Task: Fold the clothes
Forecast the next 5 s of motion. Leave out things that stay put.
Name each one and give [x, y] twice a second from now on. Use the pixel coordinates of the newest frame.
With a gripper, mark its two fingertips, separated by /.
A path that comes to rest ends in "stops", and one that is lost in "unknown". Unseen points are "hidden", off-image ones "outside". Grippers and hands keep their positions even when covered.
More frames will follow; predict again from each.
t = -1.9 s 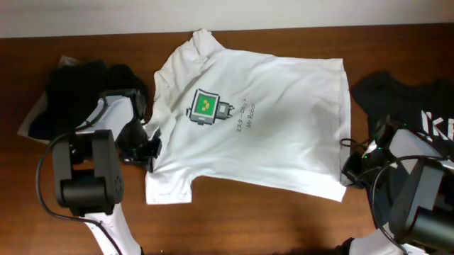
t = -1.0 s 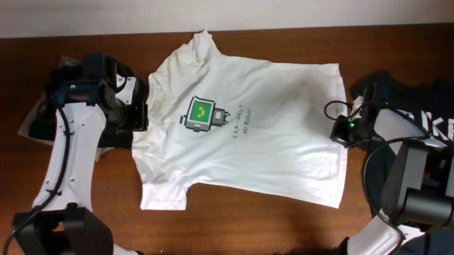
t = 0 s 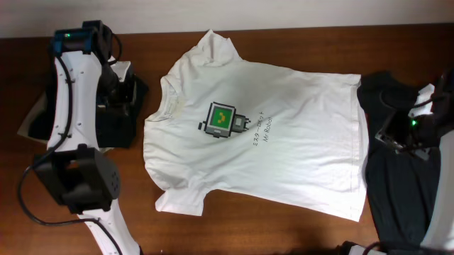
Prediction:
white T-shirt with robot print: [256, 130] [256, 130] [256, 130] [258, 128] [259, 127] [259, 126] [259, 119] [259, 109] [259, 103] [258, 103] [252, 103]
robot's left gripper: [128, 113]/[128, 113] [146, 182]/[153, 181] [162, 208]/[173, 202] [161, 172]/[161, 172] [160, 168]/[160, 168] [160, 167]/[160, 167] [157, 149]/[157, 149] [172, 131]/[172, 131] [153, 119]/[175, 120] [164, 137]/[164, 137] [145, 109]/[146, 109]
robot's right gripper: [377, 135]/[386, 141] [354, 167]/[368, 178] [350, 167]/[363, 179] [364, 180]/[375, 195] [338, 195]/[350, 213] [338, 210]/[339, 212] [358, 169]/[358, 169] [369, 132]/[369, 132] [350, 123]/[362, 136] [344, 149]/[358, 162] [342, 151]/[357, 163]

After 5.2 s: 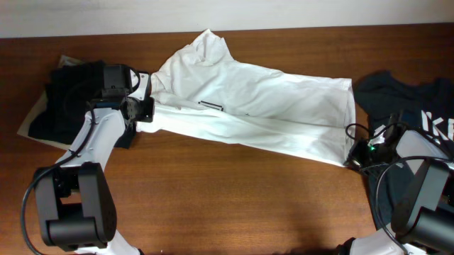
white T-shirt with robot print: [250, 103] [257, 119] [257, 119] [257, 119] [257, 119] [257, 119] [257, 119] [257, 119] [255, 119] stops
robot's left gripper: [143, 106]/[144, 107] [126, 109]/[151, 112] [184, 129]/[191, 132] [210, 97]/[210, 97] [180, 98]/[193, 104] [192, 80]/[208, 88] [211, 91]/[211, 91] [196, 84]/[196, 84] [190, 83]/[190, 83] [147, 72]/[155, 75] [156, 125]/[163, 126]
robot's right gripper: [345, 164]/[347, 166] [354, 182]/[366, 191] [363, 166]/[375, 175] [363, 166]/[375, 175] [363, 165]/[375, 175] [363, 165]/[375, 175] [363, 165]/[375, 175] [363, 164]/[375, 174] [361, 161]/[373, 171] [348, 157]/[362, 168] [339, 158]/[343, 163]

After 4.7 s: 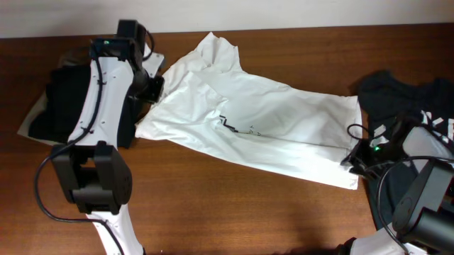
robot's left gripper: [149, 99]/[157, 100] [157, 128]/[164, 129] [156, 127]/[165, 129] [155, 127]/[165, 128] [153, 127]/[167, 129] [151, 132]/[152, 132] [134, 117]/[141, 118] [121, 119]/[134, 120] [108, 112]/[151, 118] [106, 115]/[146, 118] [109, 107]/[149, 110]
robot's right gripper: [341, 163]/[349, 170] [342, 159]/[342, 160] [352, 139]/[361, 148] [354, 132]/[356, 134] [343, 173]/[355, 185] [352, 185]/[359, 192] [356, 150]/[371, 161] [346, 142]/[370, 153] [351, 146]/[368, 153] [358, 147]/[360, 148] [352, 142]/[366, 147]

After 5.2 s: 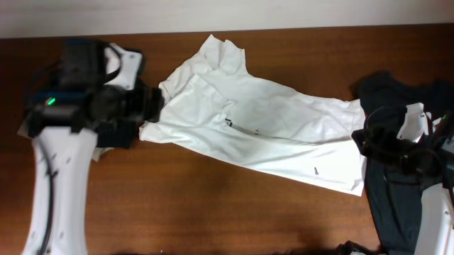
white T-shirt with robot print: [257, 122] [257, 122] [255, 122] [247, 127] [241, 134] [237, 139] stops
robot's left gripper: [124, 95]/[162, 102] [148, 114]/[176, 119] [155, 133]/[158, 133] [147, 153]/[147, 153] [138, 149]/[138, 149] [135, 167]/[143, 167] [117, 136]/[138, 134] [114, 133]/[137, 132] stops
robot's right gripper: [354, 133]/[373, 141] [353, 133]/[375, 145] [355, 153]/[376, 171] [349, 167]/[369, 184] [347, 179]/[351, 183] [348, 181]/[358, 190] [308, 166]/[320, 169] [301, 183]/[311, 184] [304, 184]/[308, 184] [311, 184]/[312, 184] [379, 171]/[380, 171]

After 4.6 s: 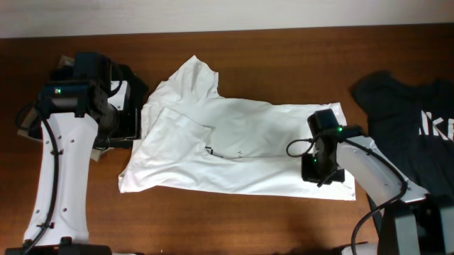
white T-shirt with robot print: [236, 141] [236, 141] [236, 141] [236, 141] [236, 141] [236, 141] [237, 142] [239, 142] [240, 150] [242, 164] [242, 166]
robot's left gripper: [113, 133]/[138, 132] [113, 133]/[139, 131] [115, 128]/[143, 126] [167, 62]/[185, 68] [185, 70]/[187, 70] [177, 59]/[177, 59] [176, 65]/[176, 65] [174, 61]/[174, 61] [158, 110]/[158, 110] [151, 151]/[151, 151] [145, 143]/[164, 145]
robot's right gripper: [313, 180]/[314, 180] [408, 184]/[409, 185] [423, 127]/[439, 152] [332, 110]/[353, 120] [332, 112]/[353, 122] [337, 92]/[355, 98] [328, 109]/[339, 113] [339, 114]/[339, 114] [355, 141]/[355, 141] [350, 171]/[350, 171] [350, 166]/[368, 175]

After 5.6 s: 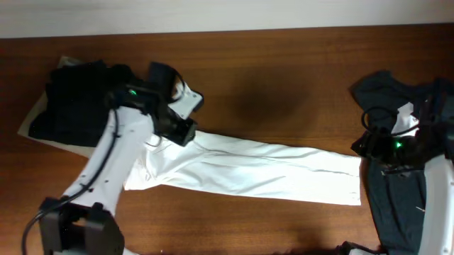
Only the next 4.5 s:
white T-shirt with robot print: [242, 166] [242, 166] [241, 166] [240, 166] [222, 163] [206, 161] [206, 161] [241, 161] [234, 152] [228, 143]
robot's left gripper: [182, 129]/[193, 134] [207, 154]/[207, 154] [195, 159]/[196, 159] [165, 129]/[176, 134] [161, 128]/[173, 133] [152, 105]/[165, 110] [150, 106]/[166, 112] [150, 113]/[169, 120] [176, 157]/[192, 158] [183, 131]/[183, 131]
robot's right gripper: [353, 146]/[372, 158] [352, 146]/[368, 157] [338, 159]/[363, 177] [342, 183]/[343, 183] [341, 156]/[341, 156] [220, 158]/[223, 158] [270, 150]/[287, 154] [307, 165]/[309, 166] [309, 152]/[325, 158] [311, 148]/[328, 154]

